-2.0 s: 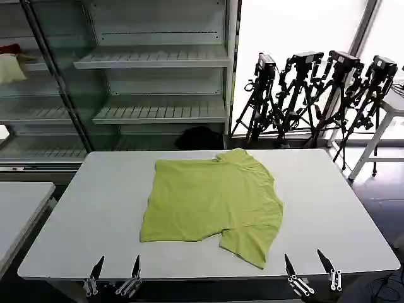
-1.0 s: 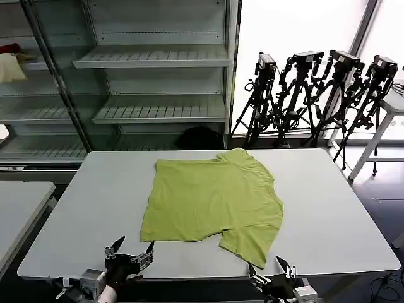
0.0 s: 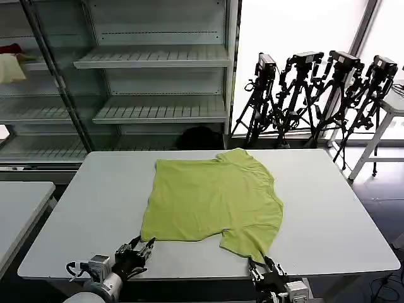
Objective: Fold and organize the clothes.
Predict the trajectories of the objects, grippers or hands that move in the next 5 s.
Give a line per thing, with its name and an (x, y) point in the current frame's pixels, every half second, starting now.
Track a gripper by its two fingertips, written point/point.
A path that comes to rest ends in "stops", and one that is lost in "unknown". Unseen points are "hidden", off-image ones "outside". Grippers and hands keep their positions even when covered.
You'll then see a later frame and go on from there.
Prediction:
lime green T-shirt: (215, 203) (215, 202) (215, 201) (215, 194) (215, 187) stops
robot's left gripper: (148, 237)/(149, 238) (149, 237)/(149, 237) (149, 227)/(149, 227) (153, 203)/(153, 203) (156, 187)/(156, 187) (155, 187)/(155, 187) (157, 186)/(158, 186) (144, 185)/(165, 187) (138, 189)/(159, 190) (142, 202)/(163, 205) (143, 203)/(163, 205)
robot's right gripper: (253, 256)/(257, 255) (258, 247)/(258, 247) (264, 228)/(264, 228) (264, 200)/(264, 200) (260, 176)/(260, 176) (254, 173)/(254, 173) (259, 174)/(259, 174) (251, 179)/(270, 171) (258, 186)/(278, 179) (264, 206)/(284, 201) (263, 209)/(283, 205)

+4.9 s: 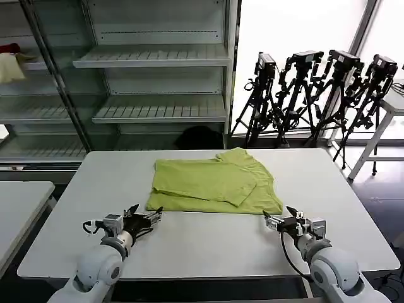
lime green T-shirt: (215, 185) (215, 185) (215, 185) (215, 185) (214, 193) (213, 201) (212, 212) (213, 227) (213, 231) stops
robot's left gripper: (142, 203)/(163, 205) (151, 204)/(156, 204) (154, 206)/(154, 206) (155, 206)/(155, 206) (149, 207)/(149, 207) (142, 216)/(142, 216) (135, 240)/(136, 240) (117, 257)/(144, 257) (110, 264)/(139, 264) (112, 231)/(141, 233) (129, 201)/(153, 204)
robot's right gripper: (263, 208)/(283, 204) (264, 210)/(279, 207) (269, 208)/(275, 207) (273, 205)/(276, 205) (276, 204)/(276, 204) (279, 220)/(279, 220) (286, 250)/(286, 250) (278, 269)/(304, 263) (289, 265)/(316, 261) (286, 215)/(312, 211) (252, 175)/(272, 171)

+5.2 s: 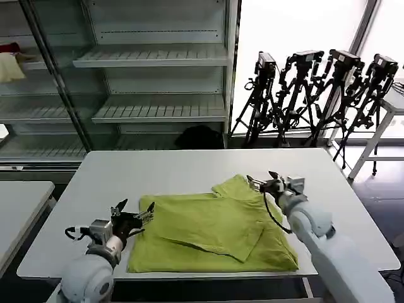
lime green T-shirt: (213, 231) (213, 231) (213, 231) (213, 230) (213, 230) (213, 230) (213, 237) (213, 244) stops
robot's left gripper: (131, 197)/(154, 199) (130, 195)/(151, 196) (141, 196)/(143, 197) (149, 199)/(149, 199) (149, 197)/(149, 197) (147, 195)/(147, 195) (147, 209)/(147, 209) (148, 225)/(148, 225) (133, 231)/(157, 236) (127, 234)/(151, 241) (122, 224)/(148, 233)
robot's right gripper: (238, 171)/(257, 167) (230, 172)/(247, 167) (233, 177)/(243, 174) (238, 179)/(238, 179) (237, 173)/(237, 173) (248, 177)/(248, 177) (254, 195)/(254, 195) (260, 211)/(260, 211) (255, 232)/(275, 222) (268, 231)/(291, 224) (287, 214)/(314, 210)

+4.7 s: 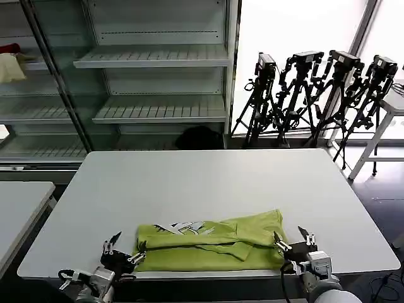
lime green T-shirt: (215, 244) (215, 244) (215, 244) (215, 244) (215, 244) (217, 244) (208, 243) (164, 236) (127, 231) (137, 232) (147, 233)
robot's left gripper: (122, 232)/(146, 240) (126, 223)/(153, 231) (128, 237)/(156, 239) (130, 244)/(155, 242) (134, 242)/(158, 238) (149, 241)/(149, 241) (149, 239)/(149, 239) (88, 217)/(88, 217) (88, 201)/(88, 201) (151, 211)/(151, 211) (169, 216)/(169, 216)
robot's right gripper: (278, 226)/(303, 221) (287, 212)/(315, 208) (284, 229)/(309, 223) (297, 231)/(322, 226) (300, 224)/(324, 219) (297, 221)/(321, 216) (294, 215)/(317, 210) (289, 209)/(313, 204) (289, 210)/(312, 204) (286, 209)/(310, 204) (285, 210)/(309, 204)

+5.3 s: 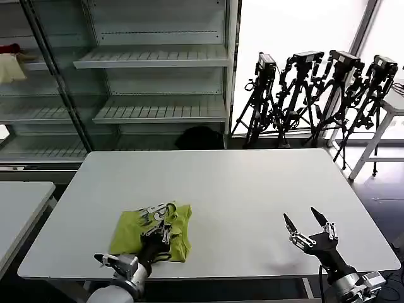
lime green T-shirt: (153, 234) (154, 234) (157, 234) (160, 234) (160, 234) (160, 234) (160, 234) (157, 233) (133, 227) (116, 217) (107, 208)
robot's left gripper: (171, 215)/(177, 217) (171, 212)/(193, 222) (171, 207)/(194, 217) (141, 208)/(165, 215) (117, 222)/(140, 222) (116, 225)/(138, 223) (136, 229)/(136, 229) (138, 230)/(138, 230) (96, 212)/(96, 212) (62, 179)/(62, 179) (134, 204)/(135, 205)
robot's right gripper: (285, 210)/(309, 204) (283, 210)/(307, 204) (282, 209)/(306, 202) (282, 209)/(306, 202) (281, 208)/(305, 201) (280, 209)/(304, 202) (281, 208)/(304, 201) (280, 207)/(304, 200) (278, 204)/(301, 197) (276, 205)/(299, 198) (273, 207)/(296, 199)

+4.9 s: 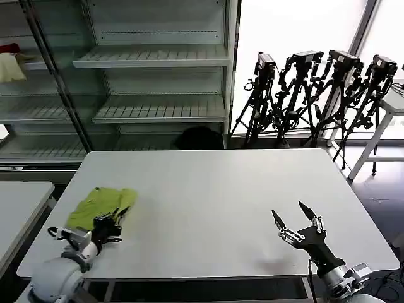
lime green T-shirt: (102, 209) (127, 202) (135, 207) stops
robot's left gripper: (126, 205)/(127, 206) (140, 185)/(161, 194) (133, 159)/(158, 167) (117, 183)/(143, 191) (114, 193)/(140, 200) (112, 196)/(138, 203) stops
robot's right gripper: (273, 207)/(296, 199) (271, 205)/(294, 197) (257, 200)/(279, 193) (191, 194)/(211, 190) (163, 202)/(184, 197) (168, 202)/(172, 201) (166, 202)/(167, 201) (156, 202)/(176, 197) (162, 201)/(166, 200) (164, 200)/(164, 200) (165, 198)/(165, 198)

